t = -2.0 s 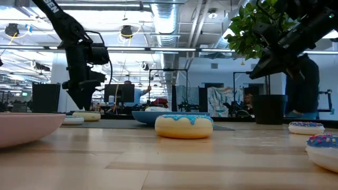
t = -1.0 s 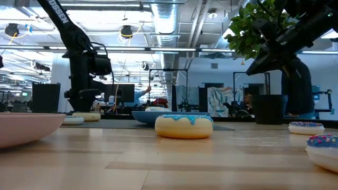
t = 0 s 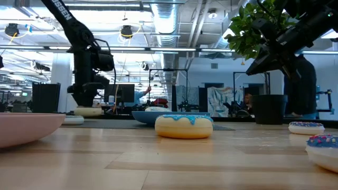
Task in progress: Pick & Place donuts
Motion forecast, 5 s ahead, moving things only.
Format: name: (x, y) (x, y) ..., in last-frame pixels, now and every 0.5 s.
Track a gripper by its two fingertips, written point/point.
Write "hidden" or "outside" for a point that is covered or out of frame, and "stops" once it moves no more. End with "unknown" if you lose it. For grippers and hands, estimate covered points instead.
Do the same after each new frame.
chocolate drizzled donut: (88, 111) (117, 89) (140, 92) (157, 100) (157, 104) (156, 106) stops
robot's left gripper: (84, 113)/(88, 113) (111, 95)/(116, 93) (150, 78)/(156, 75) (149, 101)/(158, 100) (148, 108)/(156, 109) (148, 110)/(156, 111) (147, 108)/(159, 109) (160, 75)/(172, 74) (180, 55)/(190, 50) (200, 31)/(200, 31) (181, 58)/(181, 58)
robot's right gripper: (246, 74)/(246, 74) (246, 74)/(246, 74) (246, 75)/(246, 75) (247, 75)/(247, 75) (246, 75)/(246, 75) (246, 75)/(246, 75) (246, 75)/(246, 75) (248, 75)/(248, 75) (248, 75)/(248, 75) (247, 72)/(247, 72) (241, 50)/(241, 50)

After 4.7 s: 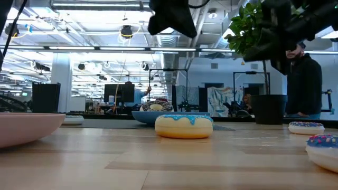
dark blue sprinkled donut: (306, 128) (306, 128) (306, 128) (306, 128) (306, 128) (306, 128) (305, 128) (299, 114) (216, 59) (126, 52) (33, 68)
robot's left gripper: (196, 36)/(196, 36) (161, 59)/(161, 59) (103, 58)/(103, 58) (98, 61)/(98, 61) (100, 61)/(100, 61) (100, 61)/(100, 61) (100, 61)/(100, 61) (100, 60)/(100, 60) (100, 60)/(100, 60) (92, 67)/(92, 67) (83, 61)/(83, 61)
robot's right gripper: (243, 60)/(243, 60) (240, 54)/(240, 54) (273, 81)/(273, 81) (289, 103)/(305, 103) (292, 125)/(320, 122) (295, 138)/(324, 137) (298, 138)/(319, 137) (289, 120)/(309, 123) (203, 42)/(211, 58) (106, 50)/(120, 61) (1, 63)/(30, 79)

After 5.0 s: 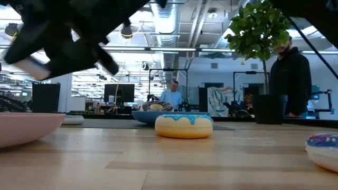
dark blue sprinkled donut: (33, 68) (20, 86) (12, 95) (15, 99) (18, 101) (21, 99) (23, 98) (21, 97) (19, 96) stops
robot's right gripper: (1, 63)/(30, 79) outside/(23, 107) outside/(25, 108) outside/(29, 112) outside/(31, 116) outside/(32, 114) outside/(36, 113) outside/(36, 114) outside/(30, 111) outside/(29, 109) outside/(31, 109)

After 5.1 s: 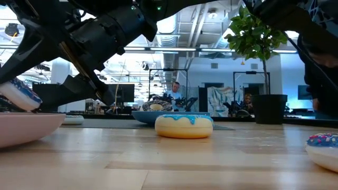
pink plate: (25, 129) (25, 129) (34, 121) (33, 129) stops
robot's left gripper: (77, 61)/(77, 61) (77, 61)/(77, 61) (77, 61)/(77, 61) (77, 61)/(77, 61) (85, 52)/(85, 52) (96, 51)/(99, 43) (99, 68)/(107, 62) (77, 107)/(89, 107) (80, 111)/(89, 112) (83, 111)/(92, 112) (69, 115)/(80, 117)
robot's right gripper: outside/(32, 109) outside/(37, 113) outside/(48, 114) (85, 26)/(112, 56) (195, 54)/(202, 54) (276, 61)/(275, 67) (272, 57)/(273, 66) (259, 79)/(267, 85) (259, 83)/(273, 91) stops

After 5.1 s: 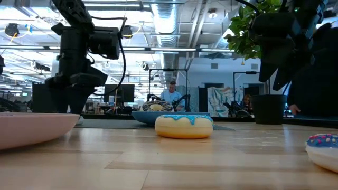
pale frosted donut: (70, 120) (70, 120) hidden hidden hidden (72, 101) (90, 58) hidden hidden hidden hidden
robot's left gripper: (64, 117)/(76, 120) (67, 119)/(80, 120) (65, 125)/(75, 128) (71, 123)/(79, 125) (67, 123)/(73, 125) (66, 107)/(75, 109) (85, 69)/(102, 63) outside/(29, 91) outside outside outside
robot's right gripper: (262, 84)/(274, 91) (262, 84)/(274, 91) (262, 83)/(274, 91) (262, 83)/(274, 91) (261, 83)/(274, 91) (261, 83)/(274, 91) (269, 84)/(277, 92) (271, 83)/(271, 90) (268, 81)/(269, 89) (260, 76)/(264, 87) (258, 74)/(262, 86)

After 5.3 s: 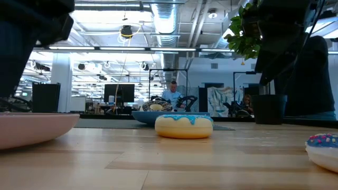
robot's left gripper: outside (74, 63)/(106, 43) (124, 65)/(150, 47) (133, 70)/(155, 58) (122, 64)/(122, 64) (69, 48)/(69, 48) (47, 61)/(47, 61) (46, 62)/(46, 62) (46, 62)/(46, 62) (46, 62)/(46, 62) (42, 61)/(42, 61)
robot's right gripper: (257, 74)/(261, 86) (256, 73)/(261, 86) (256, 73)/(261, 86) (256, 73)/(261, 86) (252, 70)/(258, 84) (185, 22)/(202, 48) (164, 58)/(192, 68) (160, 57)/(191, 69) (159, 57)/(189, 69) (158, 58)/(189, 70) (184, 94)/(218, 101)

